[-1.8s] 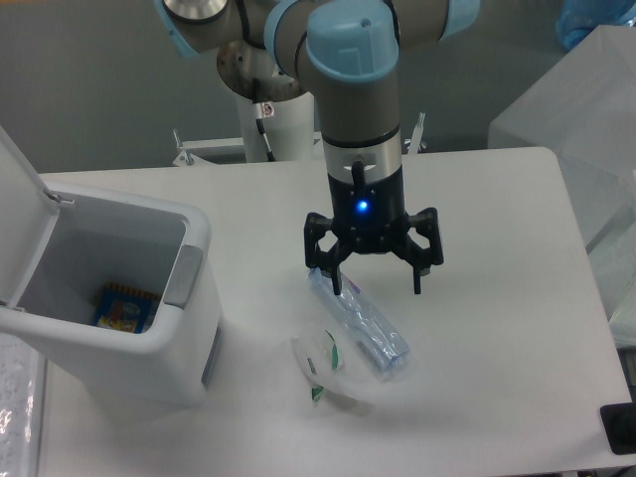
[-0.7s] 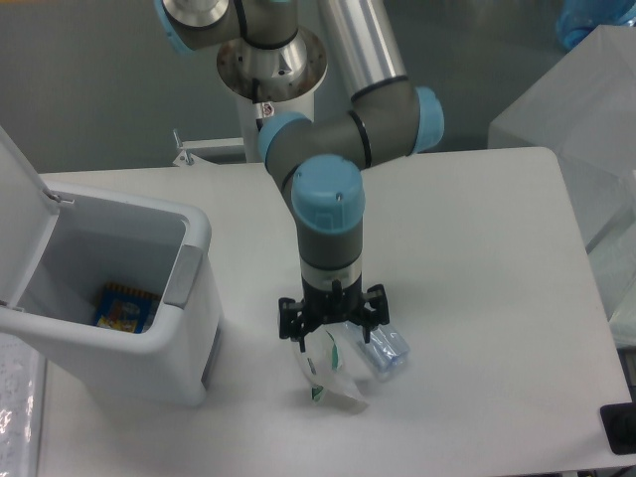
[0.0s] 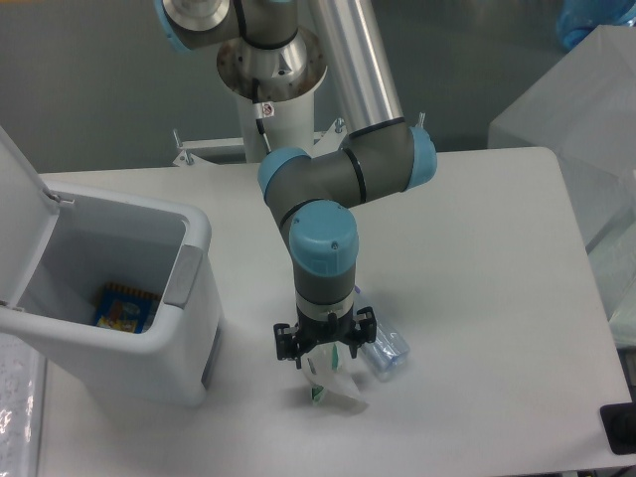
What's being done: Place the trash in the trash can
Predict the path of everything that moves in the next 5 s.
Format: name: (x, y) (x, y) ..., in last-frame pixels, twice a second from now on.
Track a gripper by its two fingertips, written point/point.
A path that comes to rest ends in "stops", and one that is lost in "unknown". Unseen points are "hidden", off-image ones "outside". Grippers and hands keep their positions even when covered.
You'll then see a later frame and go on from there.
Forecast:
white and green plastic wrapper: (326, 371) (334, 375) (354, 379) (354, 397) (346, 409) (283, 386) (197, 340) (137, 290) (131, 302) stops
gripper: (351, 355)/(301, 364) (335, 360)/(318, 364) (330, 362)/(322, 363) (328, 374)/(319, 376) (333, 393)/(322, 395) (269, 353)/(256, 352) (185, 300)/(171, 294) (134, 237)/(117, 228) (127, 237)/(93, 218) (282, 268)/(210, 238) (402, 294)/(343, 299)

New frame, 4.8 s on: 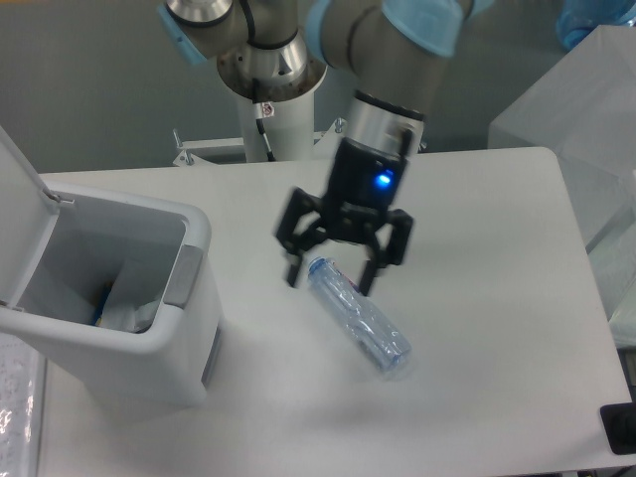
gripper: (360, 294)/(293, 285) (432, 299)/(380, 316) (435, 318)/(388, 341) (426, 339)/(381, 364) (426, 345)/(382, 372) (422, 347)/(380, 373) (417, 350)/(375, 376) (412, 351)/(374, 374) (407, 353)/(377, 372) (404, 351)/(376, 368) (409, 348)/(380, 366)

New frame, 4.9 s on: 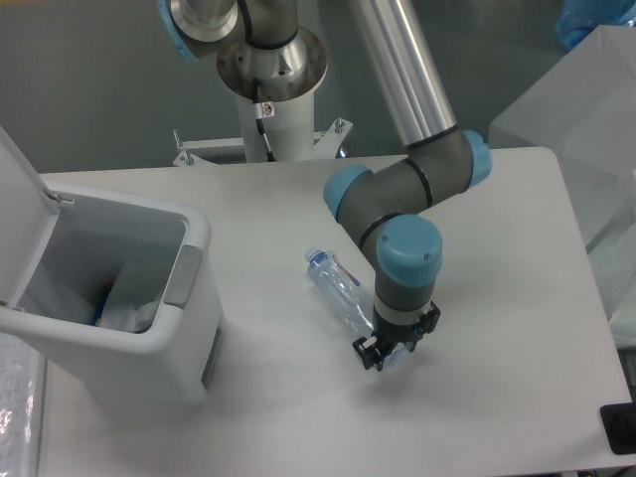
clear plastic bottle: (359, 310) (371, 316) (371, 340) (322, 336) (236, 304) (127, 294) (72, 288) (89, 285) (125, 288) (144, 291) (142, 292)
gripper: (408, 349)/(379, 367) (429, 357)/(397, 376) (441, 394)/(399, 412) (385, 395)/(330, 405) (299, 359)/(229, 357) (158, 351)/(85, 342) (77, 336)/(12, 323) (84, 329)/(14, 315) (92, 312)/(18, 296) (142, 314)/(52, 299) (355, 320)/(269, 319)

